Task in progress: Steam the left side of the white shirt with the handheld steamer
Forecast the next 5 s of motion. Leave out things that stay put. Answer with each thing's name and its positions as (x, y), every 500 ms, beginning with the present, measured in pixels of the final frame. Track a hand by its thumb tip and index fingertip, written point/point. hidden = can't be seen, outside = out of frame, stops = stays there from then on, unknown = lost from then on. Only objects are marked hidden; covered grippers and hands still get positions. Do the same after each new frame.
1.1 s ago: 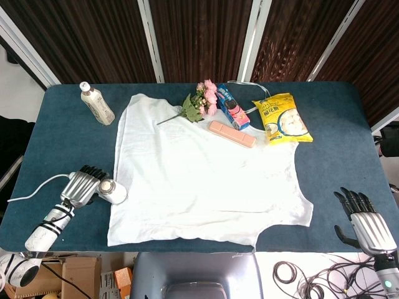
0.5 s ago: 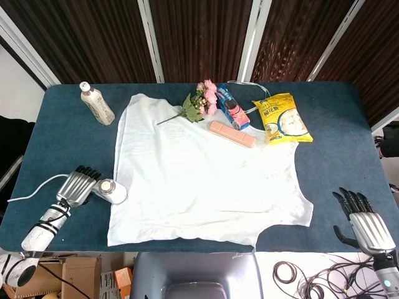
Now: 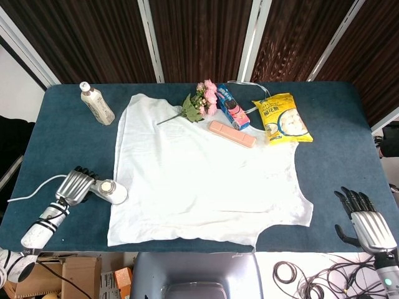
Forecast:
white handheld steamer: (102, 188) (103, 192) (113, 186) (137, 168) (160, 163) (170, 172) (173, 184) (165, 180) (154, 165) (158, 167) (162, 196)
left robot hand: (92, 192)/(99, 177) (96, 195)/(101, 183) (104, 189)/(110, 174) (124, 174)/(130, 157) (152, 168)/(154, 153) (165, 176)/(166, 163) (167, 188)/(168, 175) (160, 184)/(161, 171) (151, 170)/(150, 157) (155, 172)/(154, 159) (156, 199)/(157, 186)
right robot hand: (337, 225)/(335, 191) (338, 225)/(336, 191) (339, 225)/(337, 192) (338, 226)/(336, 192) (339, 227)/(337, 193) (340, 228)/(337, 194) (338, 229)/(335, 195) (338, 229)/(335, 195) (341, 229)/(338, 195) stops

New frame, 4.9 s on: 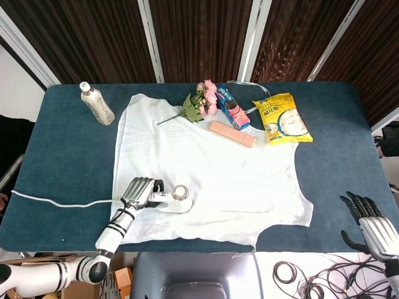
white handheld steamer: (166, 201) (148, 180) (132, 158) (167, 176) (184, 190) (172, 185) (149, 169) (129, 168) (113, 174) (113, 180) (113, 180)
left robot hand: (160, 203)/(161, 190) (143, 184)/(143, 171) (128, 164)/(127, 151) (161, 181)/(162, 168) (179, 194)/(180, 181) (167, 189)/(168, 176) (144, 173)/(144, 160) (122, 174)/(122, 160) (106, 180)/(105, 165) (109, 186)/(109, 158) (100, 192)/(95, 152)

